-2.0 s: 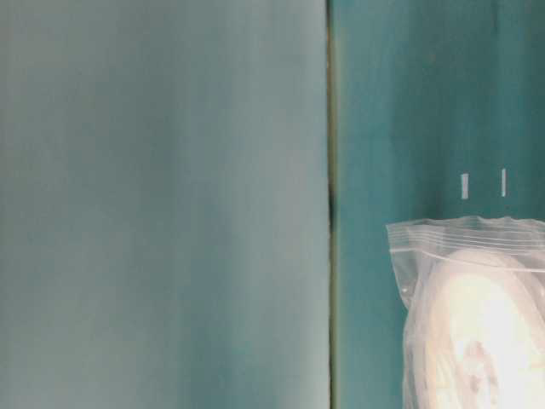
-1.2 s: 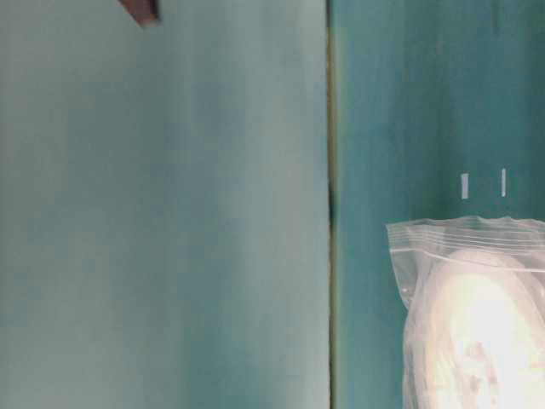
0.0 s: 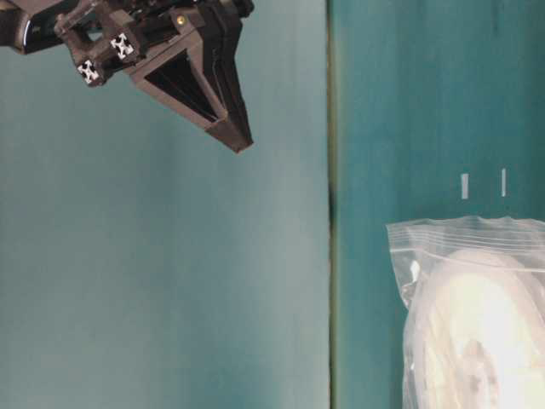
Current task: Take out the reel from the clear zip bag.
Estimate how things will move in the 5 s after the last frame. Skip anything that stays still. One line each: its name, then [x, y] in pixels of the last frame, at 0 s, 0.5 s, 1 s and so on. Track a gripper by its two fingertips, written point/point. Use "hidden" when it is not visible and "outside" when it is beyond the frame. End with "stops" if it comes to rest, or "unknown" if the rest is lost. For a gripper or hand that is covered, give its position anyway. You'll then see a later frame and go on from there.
black robot gripper: [244, 150]/[247, 146] [263, 137]/[267, 133] [276, 130]/[279, 125] [283, 124]/[287, 120] [320, 121]/[327, 113] [400, 173]/[415, 148] [442, 236]/[459, 198] [460, 239]/[476, 201] [469, 236]/[484, 198] [445, 259]/[467, 226] [450, 266]/[472, 235]

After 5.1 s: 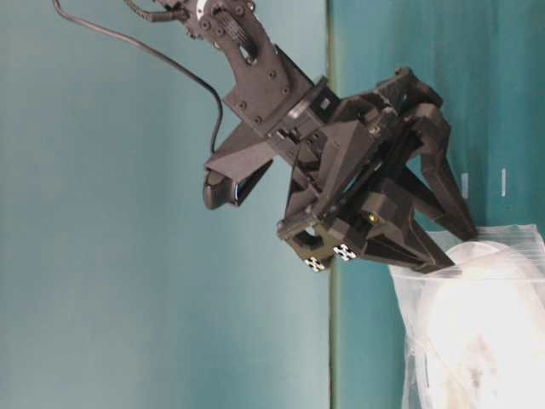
white plastic component reel: [481, 355] [482, 365] [483, 374] [483, 380] [482, 366] [482, 337] [483, 299] [482, 261] [481, 228] [483, 194] [482, 164]
clear zip bag: [476, 335] [477, 341] [477, 348] [478, 350] [477, 348] [477, 345] [476, 343] stops
black robot gripper: [452, 267]/[473, 236] [443, 285]/[466, 253] [434, 303]/[459, 269] [442, 296]/[455, 277] [456, 272]/[459, 261] [462, 242]/[464, 229] [463, 201]/[465, 187] [463, 161]/[466, 148] [462, 129]/[465, 115] [463, 95]/[466, 82] [462, 67]/[465, 55]

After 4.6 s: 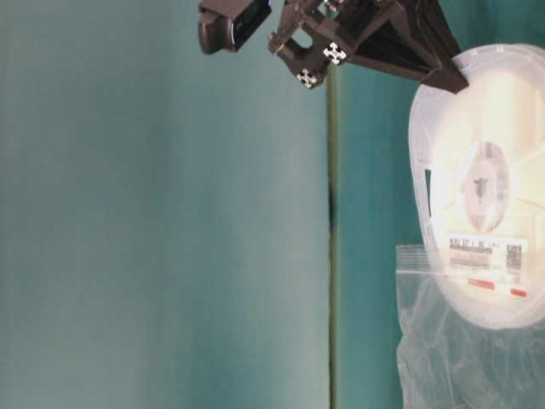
white plastic component reel: [483, 187] [482, 158] [482, 129] [481, 102] [479, 87] [479, 83] [480, 79] [481, 76] stops
clear zip bag: [475, 341] [475, 338] [475, 336] [474, 333] [474, 331] [474, 332] [475, 333] [475, 334] [475, 333] [474, 330] [475, 328]
black robot gripper: [463, 89]/[466, 76] [462, 61]/[465, 49] [461, 33]/[463, 22] [460, 11]/[462, 1] outside outside outside outside outside outside outside

